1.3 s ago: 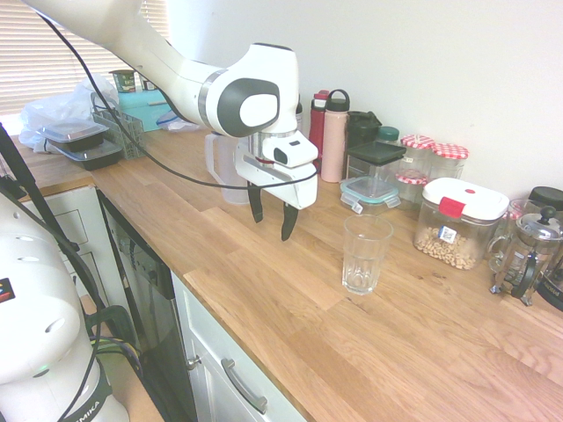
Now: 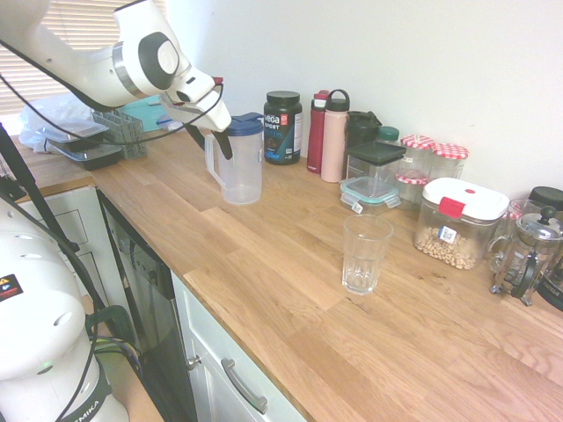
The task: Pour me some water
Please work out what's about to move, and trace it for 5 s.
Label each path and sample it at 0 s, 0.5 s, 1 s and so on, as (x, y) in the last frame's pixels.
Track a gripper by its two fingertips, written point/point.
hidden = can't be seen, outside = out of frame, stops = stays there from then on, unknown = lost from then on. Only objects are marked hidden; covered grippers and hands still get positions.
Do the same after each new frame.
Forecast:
clear plastic pitcher with blue lid: (238, 158) (244, 157) (244, 157) (248, 156) (253, 153) (249, 144) (307, 182) (365, 220) (408, 248) stops
gripper: (225, 154)/(205, 147) (238, 151)/(218, 145) (236, 150)/(220, 145) (234, 148)/(227, 146) (239, 149)/(237, 148) (233, 132)/(231, 132) (263, 160)/(260, 160) (333, 214)/(328, 213) (445, 206)/(439, 206) (439, 186)/(433, 187) (421, 184)/(416, 185)

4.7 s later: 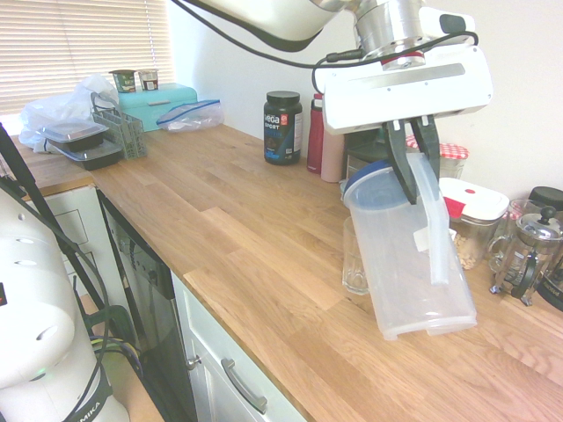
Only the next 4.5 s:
clear plastic pitcher with blue lid: (409, 247) (411, 247) (398, 218) (376, 215) (348, 219) (282, 172) (248, 150) (242, 148) (240, 154) (235, 157)
gripper: (425, 187)/(420, 188) (419, 182)/(413, 183) (415, 164)/(410, 165) (406, 182)/(400, 182) (359, 201)/(354, 200) (269, 153)/(264, 153) (235, 136)/(233, 136) (229, 138)/(228, 137) (228, 144)/(226, 144) (220, 148)/(218, 148)

